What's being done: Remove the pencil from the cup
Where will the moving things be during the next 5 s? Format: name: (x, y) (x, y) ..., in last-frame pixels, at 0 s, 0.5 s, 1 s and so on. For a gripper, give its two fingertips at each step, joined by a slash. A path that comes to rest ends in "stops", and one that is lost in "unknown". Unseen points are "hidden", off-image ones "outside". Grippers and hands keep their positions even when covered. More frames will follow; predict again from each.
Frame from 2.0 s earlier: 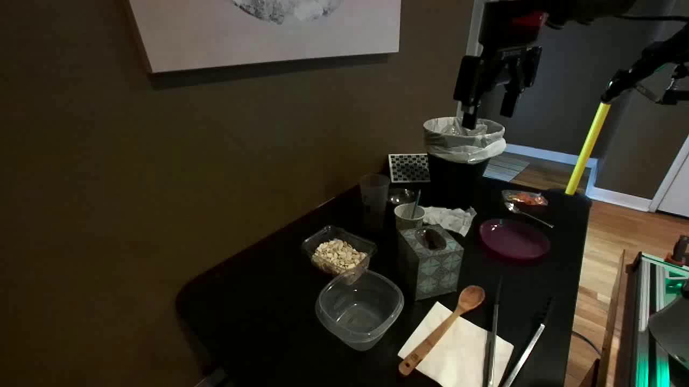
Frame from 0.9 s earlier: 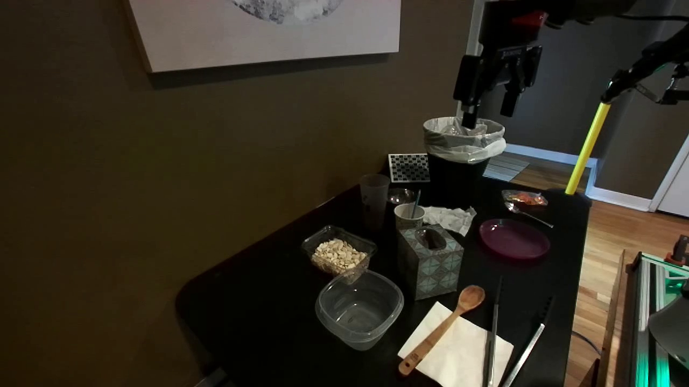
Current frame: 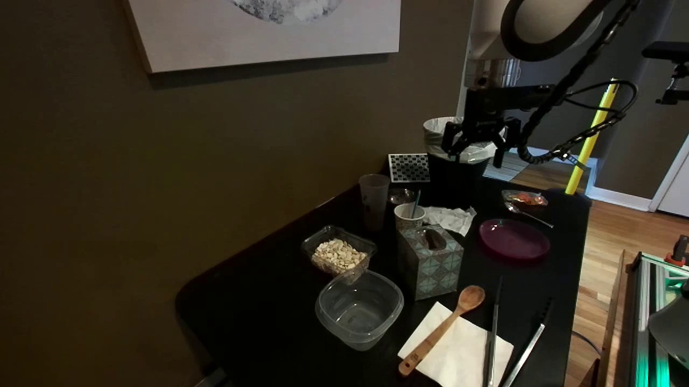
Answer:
gripper: (495, 166)/(457, 170) (495, 167)/(456, 171) (485, 170)/(448, 171) (468, 178)/(433, 177) (464, 183)/(430, 183) (463, 182)/(430, 182) (463, 183)/(431, 183) (454, 191)/(422, 191) (445, 198)/(415, 198) (441, 200)/(412, 200) (436, 200)/(407, 201)

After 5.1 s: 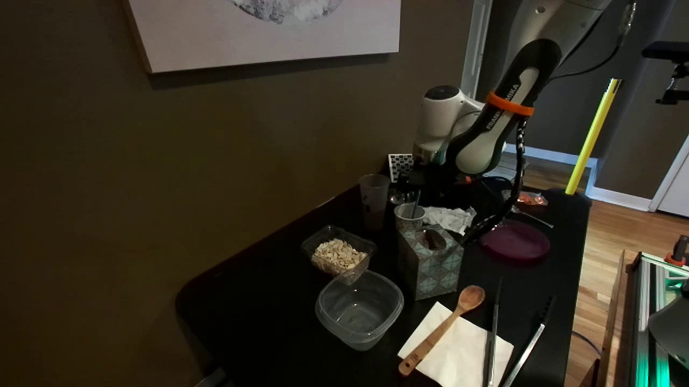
teal pencil: (413, 214) (413, 214) (414, 215) (415, 215) (416, 216) (413, 216) (408, 212) (402, 199) (404, 182) (409, 172) (424, 180)
gripper: (434, 200)/(406, 200) (429, 202)/(406, 201) (426, 202)/(407, 202) (422, 202)/(411, 202) (417, 202)/(414, 202) (416, 200)/(413, 200) (412, 195)/(409, 195) (406, 180)/(403, 180) (407, 157)/(404, 156) (414, 151)/(412, 151) (430, 158)/(427, 158)

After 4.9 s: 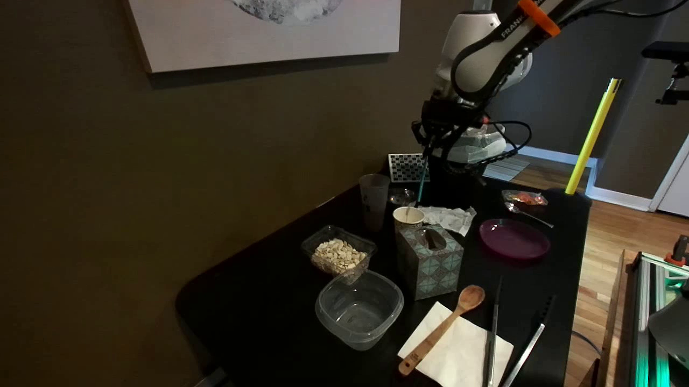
teal pencil: (422, 180) (439, 182) (450, 197) (456, 212) (460, 226) (458, 236) (454, 245) hidden hidden hidden hidden
gripper: (428, 157)/(424, 156) (443, 163)/(440, 163) (453, 179)/(450, 179) (456, 197)/(453, 197) (458, 210)/(455, 211) (453, 221)/(450, 222) (448, 230)/(445, 230) (449, 231)/(439, 233) (451, 225)/(437, 229) (453, 198)/(427, 204) (449, 171)/(421, 177)

